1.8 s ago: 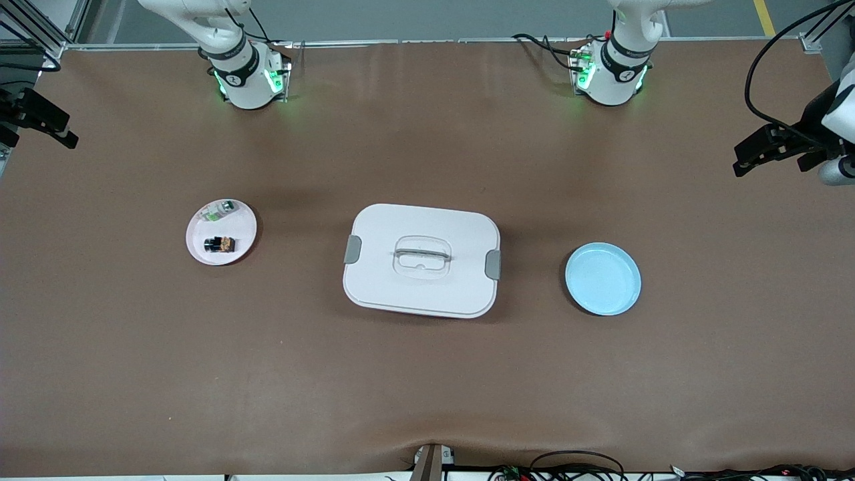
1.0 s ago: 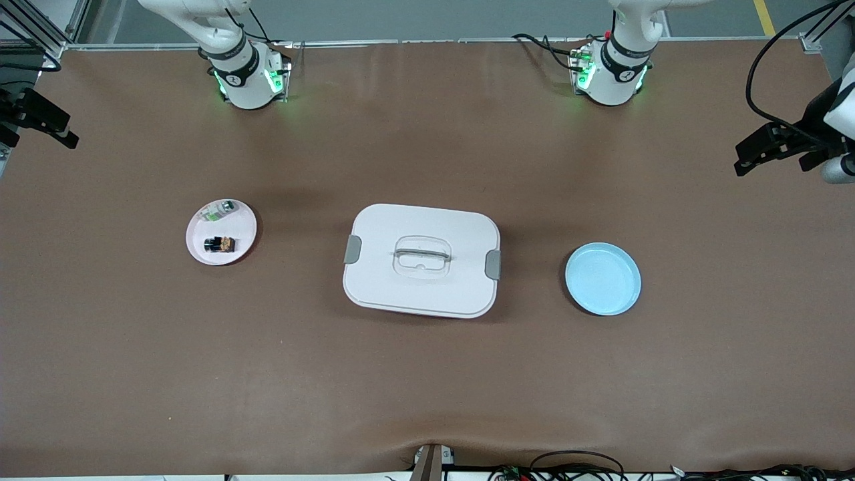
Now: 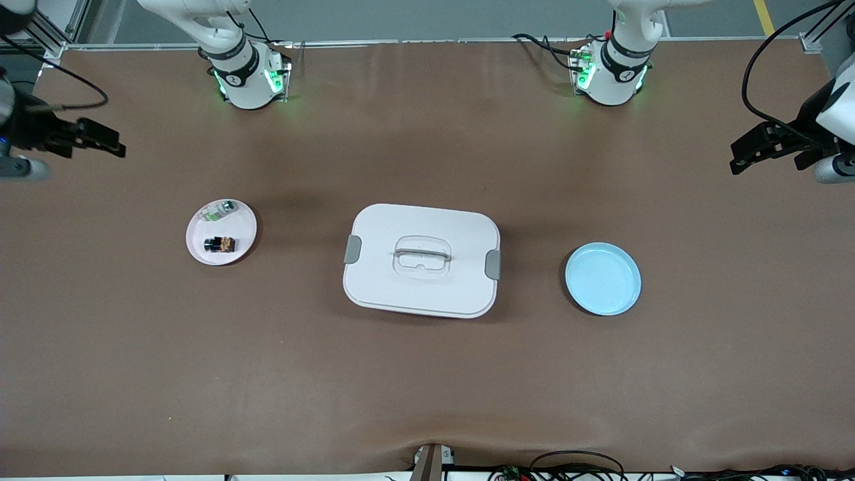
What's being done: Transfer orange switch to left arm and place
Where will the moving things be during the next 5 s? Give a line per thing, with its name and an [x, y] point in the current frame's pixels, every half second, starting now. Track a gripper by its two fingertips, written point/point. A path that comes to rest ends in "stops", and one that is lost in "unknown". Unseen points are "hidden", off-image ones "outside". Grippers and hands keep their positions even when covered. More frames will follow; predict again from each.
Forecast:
orange and black switch: [219, 244] [219, 244] [219, 244] [219, 244] [219, 244] [219, 244] [219, 244] [221, 244] [222, 243] [218, 239] [199, 227]
robot's left gripper: [735, 170]/[795, 165] [734, 169]/[794, 165] [733, 170]/[792, 166] [730, 174]/[789, 170] [732, 176]/[790, 171] [733, 180]/[791, 175] [733, 183]/[790, 178] stops
robot's right gripper: [76, 154]/[124, 154] [130, 204]/[171, 204] [168, 221]/[205, 220] [188, 234]/[223, 233] [195, 240]/[229, 239] [196, 244]/[230, 242] [199, 245]/[233, 244] [203, 247]/[234, 246] [206, 248]/[231, 247] [200, 244]/[225, 243] [176, 226]/[205, 226]

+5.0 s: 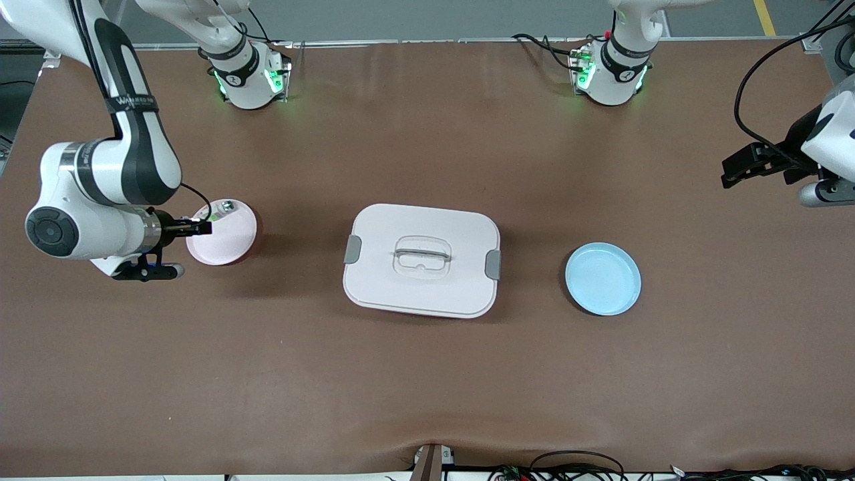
orange and black switch: [198, 227] [262, 208] [326, 189] [390, 171] [441, 180] [488, 187] [488, 190] stops
robot's left gripper: [726, 183]/[784, 180] [727, 183]/[784, 179] [724, 183]/[782, 179] [722, 182]/[780, 179] [707, 180]/[765, 179] [649, 166]/[697, 168] [573, 172]/[614, 181] [505, 174]/[540, 186] [471, 186]/[500, 196] [468, 194]/[482, 199] [468, 194]/[482, 199]
robot's right gripper: [176, 227]/[205, 227] [225, 194]/[257, 202] [319, 157]/[348, 173] [382, 160]/[404, 183] [448, 172]/[461, 201] [485, 177]/[496, 206] stops

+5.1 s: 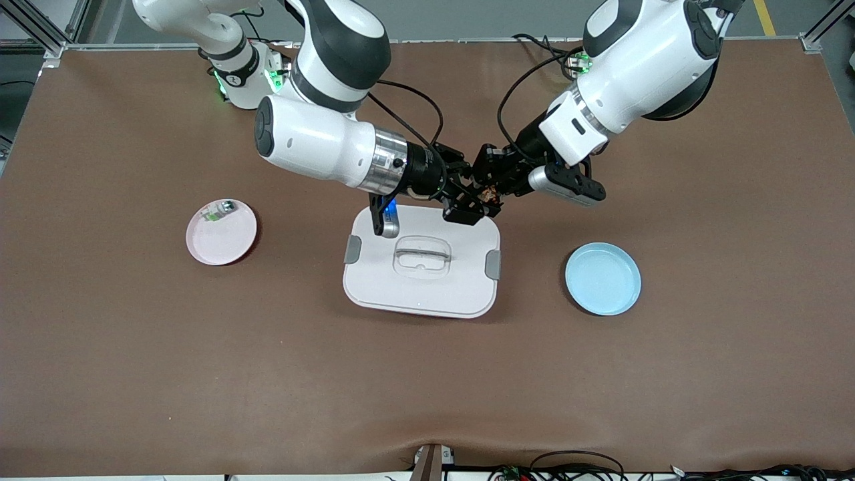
orange and black switch: [489, 196] [492, 199] [517, 209] [561, 219] hidden hidden hidden [601, 277] stops
robot's left gripper: [469, 194]/[483, 199] [475, 199]/[490, 203] [507, 205]/[523, 208] [558, 213]/[574, 219] [600, 232]/[613, 242] [616, 254]/[623, 267] [611, 274]/[616, 287] [601, 271]/[605, 283] [601, 268]/[605, 282] [606, 266]/[620, 298] [626, 263]/[653, 297]
robot's right gripper: [486, 180]/[497, 210] [479, 177]/[493, 217] [429, 159]/[451, 198] [344, 147]/[369, 174] [229, 147]/[264, 157] [133, 161]/[173, 160] [78, 163]/[127, 163] [51, 171]/[103, 173] [29, 168]/[85, 171] [26, 170]/[83, 171] [10, 169]/[67, 168]

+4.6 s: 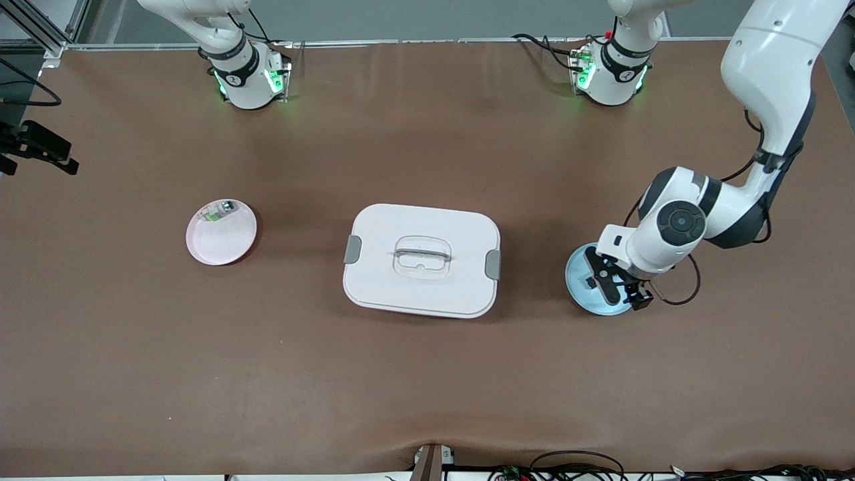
robot's left gripper: [610, 266]/[627, 300] [632, 260]/[664, 293] [646, 254]/[697, 272] [672, 241]/[729, 242] [693, 190]/[752, 188] [704, 152]/[763, 150] [704, 149]/[763, 146] [705, 153]/[764, 151] stops
robot's right gripper: [18, 170]/[75, 170] [11, 168]/[68, 168] [13, 167]/[70, 168] [17, 166]/[74, 167] [28, 155]/[82, 156] stops

